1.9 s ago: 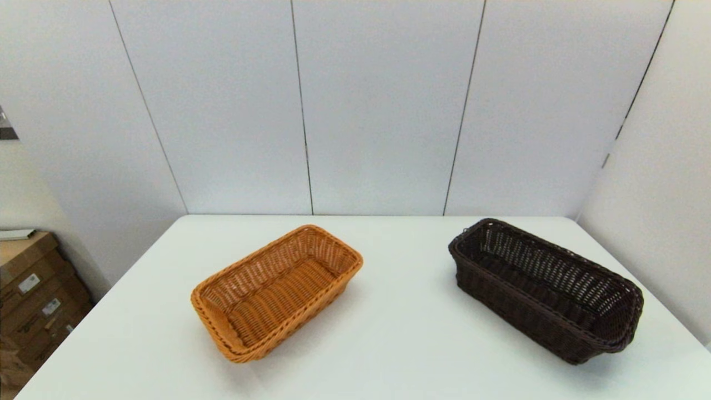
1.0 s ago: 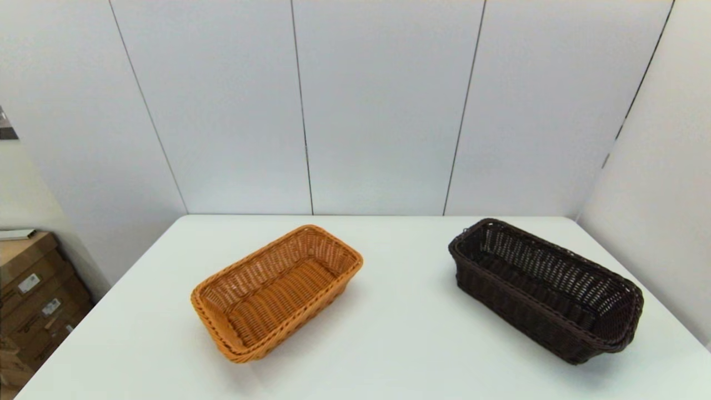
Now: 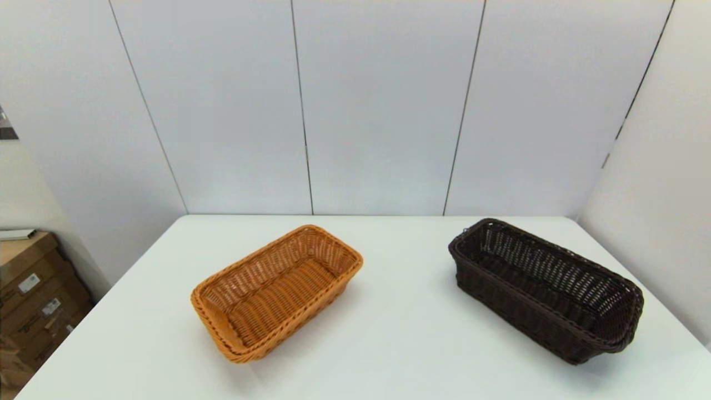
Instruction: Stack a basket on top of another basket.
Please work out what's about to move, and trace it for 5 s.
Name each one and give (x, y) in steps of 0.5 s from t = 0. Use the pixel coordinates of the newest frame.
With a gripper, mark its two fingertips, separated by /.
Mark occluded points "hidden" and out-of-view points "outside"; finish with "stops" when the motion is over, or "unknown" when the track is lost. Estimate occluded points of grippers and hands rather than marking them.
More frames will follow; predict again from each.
orange wicker basket: (278, 292) (278, 292) (278, 292) (278, 292) (278, 292) (278, 292) (280, 291) (283, 289) (291, 287) (295, 275) (295, 238)
robot's left gripper: outside (77, 161)/(147, 127) (150, 266)/(211, 228) (167, 316)/(228, 276) (188, 328)/(243, 293) (201, 344)/(253, 311) (206, 352)/(257, 320) (222, 339)/(245, 325) (232, 331)/(239, 326) (228, 302)/(235, 297) (224, 260)/(231, 255)

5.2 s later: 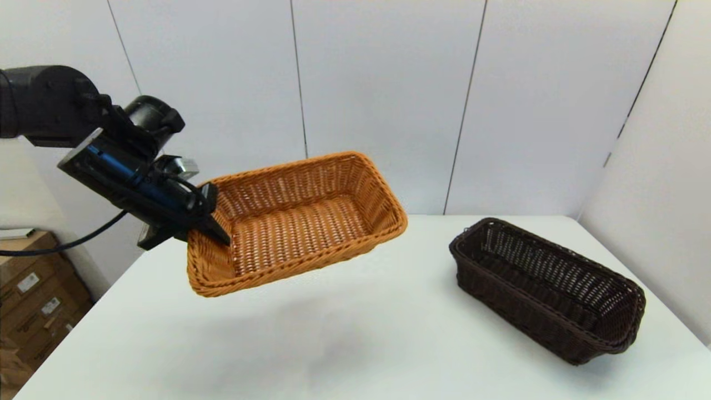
orange wicker basket: (295, 223) (311, 249) (362, 277) (370, 286) (363, 291) stops
robot's left gripper: (221, 249)/(228, 245) (237, 254)/(243, 252) (296, 273)/(302, 272) (305, 289)/(311, 288) (298, 295)/(304, 294) (294, 295)/(300, 294) (294, 297)/(300, 295) (284, 300)/(309, 293) (253, 254)/(287, 242) (137, 187)/(187, 163) outside

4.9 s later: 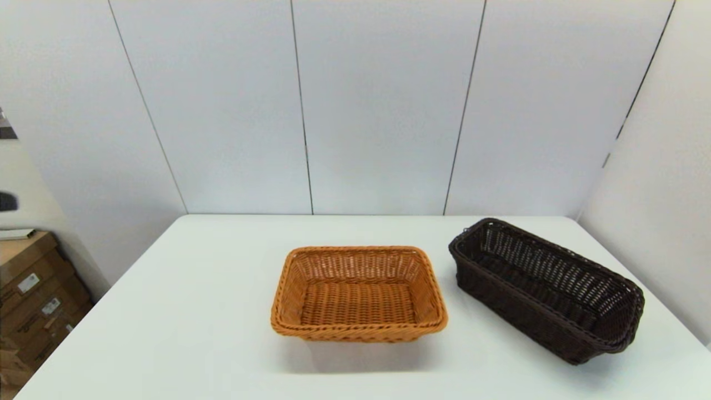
robot's left gripper: outside/(15, 209) outside outside outside stops
robot's right gripper: outside outside outside outside outside outside outside outside outside outside (654, 265)/outside

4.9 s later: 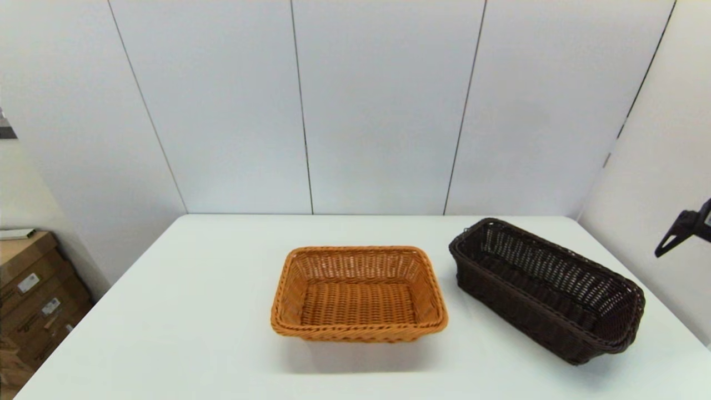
dark brown wicker basket: (545, 290) (545, 290) (545, 290) (545, 290) (545, 290) (543, 294) (567, 254) (588, 213) (556, 218) (462, 206) (380, 226)
robot's right gripper: (664, 254)/outside (608, 301)/(683, 353) (593, 315)/(654, 363) (586, 323)/(644, 366) (600, 323)/(627, 343) (610, 330)/(617, 336) (644, 287)/(651, 292) (678, 232)/(686, 238) (641, 229)/(648, 235) (544, 209)/(551, 214) (464, 225)/(470, 229)

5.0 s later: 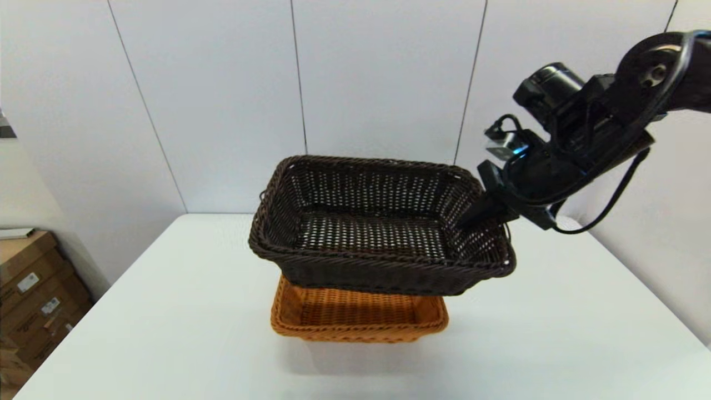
dark brown wicker basket: (380, 226) (351, 243) (353, 254) (354, 263) (355, 268) (355, 272) stops
robot's right gripper: (464, 225)/(470, 229) (427, 240)/(433, 243) (426, 248)/(431, 250) (424, 256)/(429, 258) (423, 262)/(428, 264) (421, 265)/(426, 267) (413, 260)/(434, 268) (430, 240)/(464, 255) (493, 189)/(535, 206) (608, 128)/(677, 135) outside

